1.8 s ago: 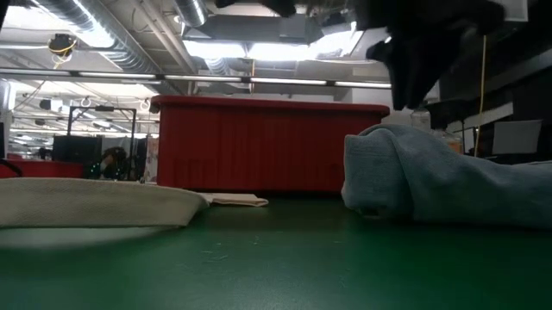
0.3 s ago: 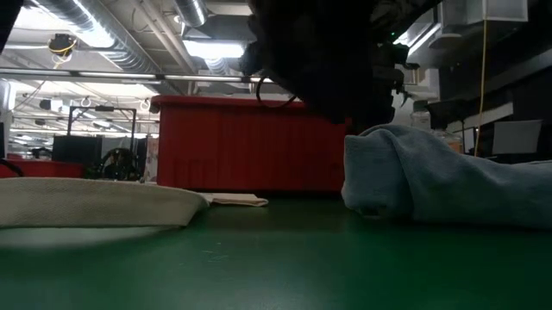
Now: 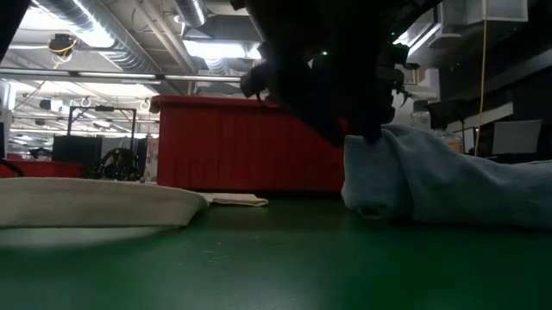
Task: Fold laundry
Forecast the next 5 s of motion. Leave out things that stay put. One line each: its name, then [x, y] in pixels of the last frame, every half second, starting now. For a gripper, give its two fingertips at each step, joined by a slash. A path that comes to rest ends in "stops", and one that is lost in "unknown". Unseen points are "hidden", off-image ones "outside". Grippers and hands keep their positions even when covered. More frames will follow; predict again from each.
robot's left gripper: [344, 146]/[373, 142] [355, 158]/[363, 158] [357, 158]/[358, 158] [354, 158]/[360, 158] [348, 160]/[370, 159] [347, 159]/[371, 159] [353, 114]/[376, 103] [376, 75]/[398, 61] [408, 114]/[429, 104] [384, 142]/[402, 137] [363, 110]/[379, 103]
robot's right gripper: [365, 154]/[363, 162] [365, 158]/[365, 160] [361, 155]/[361, 155] [369, 157]/[369, 157] [369, 157]/[369, 158] [369, 158]/[369, 157] [384, 129]/[383, 126] [436, 119]/[430, 119] [451, 170]/[450, 163] [452, 195]/[453, 191] [466, 198]/[456, 200]

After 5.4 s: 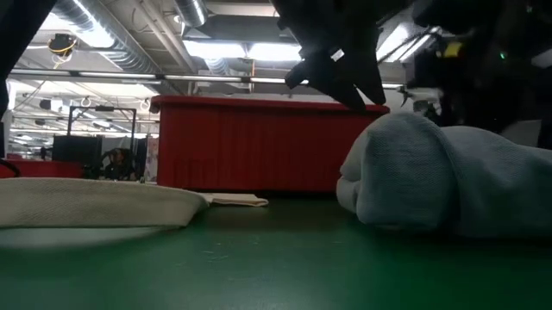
robot's left gripper: [366, 110]/[382, 103] [369, 121]/[386, 115] [376, 184]/[394, 183] [363, 182]/[380, 181] [334, 128]/[348, 123] [322, 80]/[333, 74] [309, 70]/[319, 63] [291, 70]/[300, 65] [261, 84]/[270, 82] [255, 142]/[264, 140] [257, 184]/[265, 183]
robot's right gripper: [457, 164]/[443, 166] [497, 151]/[481, 154] [546, 198]/[527, 194] [532, 184]/[515, 179] [485, 144]/[472, 140] [400, 108]/[393, 111] [374, 86]/[370, 93] [368, 81]/[365, 89] [361, 82]/[360, 87] stops

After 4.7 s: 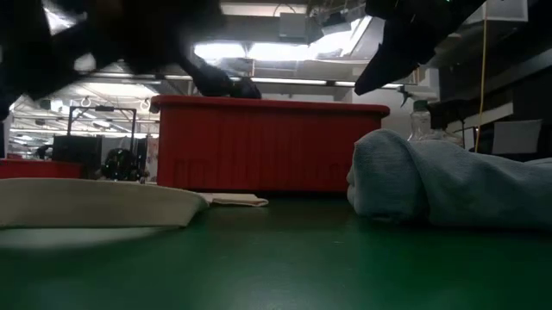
khaki garment: hidden hidden hidden hidden hidden [273, 108] [272, 92] [271, 85] [270, 77] [269, 72] [268, 68]
robot's left gripper: [257, 162]/[266, 160] [256, 185]/[265, 185] [262, 184]/[263, 184] [272, 141]/[272, 141] [276, 89]/[276, 89] [272, 53]/[272, 53] [264, 21]/[264, 21] outside outside outside outside
robot's right gripper: [359, 80]/[359, 86] [356, 82]/[358, 86] [355, 82]/[358, 85] [356, 82]/[358, 86] [356, 82]/[358, 86] [356, 68]/[360, 71] [353, 65]/[360, 68] [336, 53]/[342, 61] [330, 82]/[337, 86] [320, 80]/[325, 86] [313, 54]/[313, 55]

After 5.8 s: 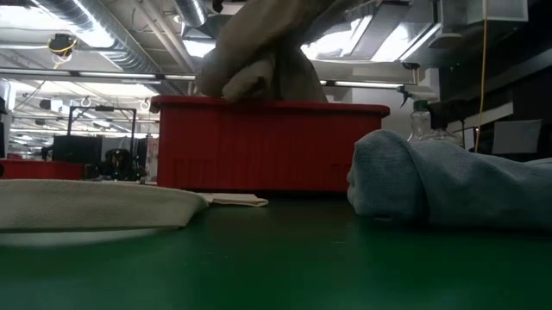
khaki garment: [267, 62] [276, 59] [276, 59] [276, 59] [276, 59] [276, 59] [275, 59] [271, 55] [278, 57] [289, 71] [284, 85]
robot's left gripper: outside outside [210, 19]/[214, 10] [206, 34]/[209, 27] [219, 64]/[220, 61] [223, 80]/[223, 79] [219, 79]/[219, 79] [210, 35]/[210, 35] outside [176, 3]/[176, 3] outside

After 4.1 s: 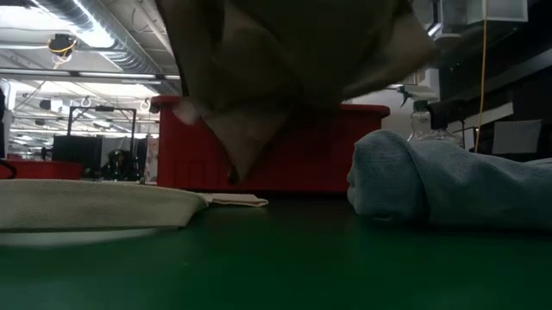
khaki garment: [280, 59] [291, 74] [281, 87] [279, 117] [298, 174] [292, 195] stops
robot's left gripper: outside [172, 0]/[172, 0] outside outside outside [120, 4]/outside [209, 60]/[213, 38] [230, 76]/[235, 60] [229, 76]/[235, 60] [229, 76]/[235, 60] [206, 110]/[212, 103]
robot's right gripper: outside outside outside outside outside outside [518, 54]/[488, 60] [402, 119]/[396, 120] [379, 160]/[380, 159] [367, 173]/[367, 175] [370, 163]/[370, 164]

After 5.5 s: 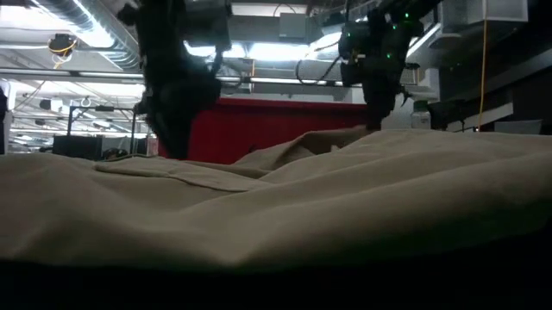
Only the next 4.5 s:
khaki garment: [289, 196] [290, 194] [291, 192] [286, 186] stops
robot's left gripper: [177, 159]/[183, 159] [168, 189]/[175, 191] [163, 198]/[163, 198] [146, 197]/[146, 197] [146, 197]/[146, 197] [146, 198]/[146, 198] [147, 198]/[147, 198] [149, 198]/[149, 198] stops
robot's right gripper: [371, 126]/[371, 126] [374, 103]/[374, 103] [404, 102]/[404, 103] [419, 106]/[419, 106] [419, 105]/[419, 106] [426, 103]/[427, 105] [381, 112]/[380, 115] [361, 155]/[361, 152] [378, 192]/[374, 187] [378, 205]/[374, 200]

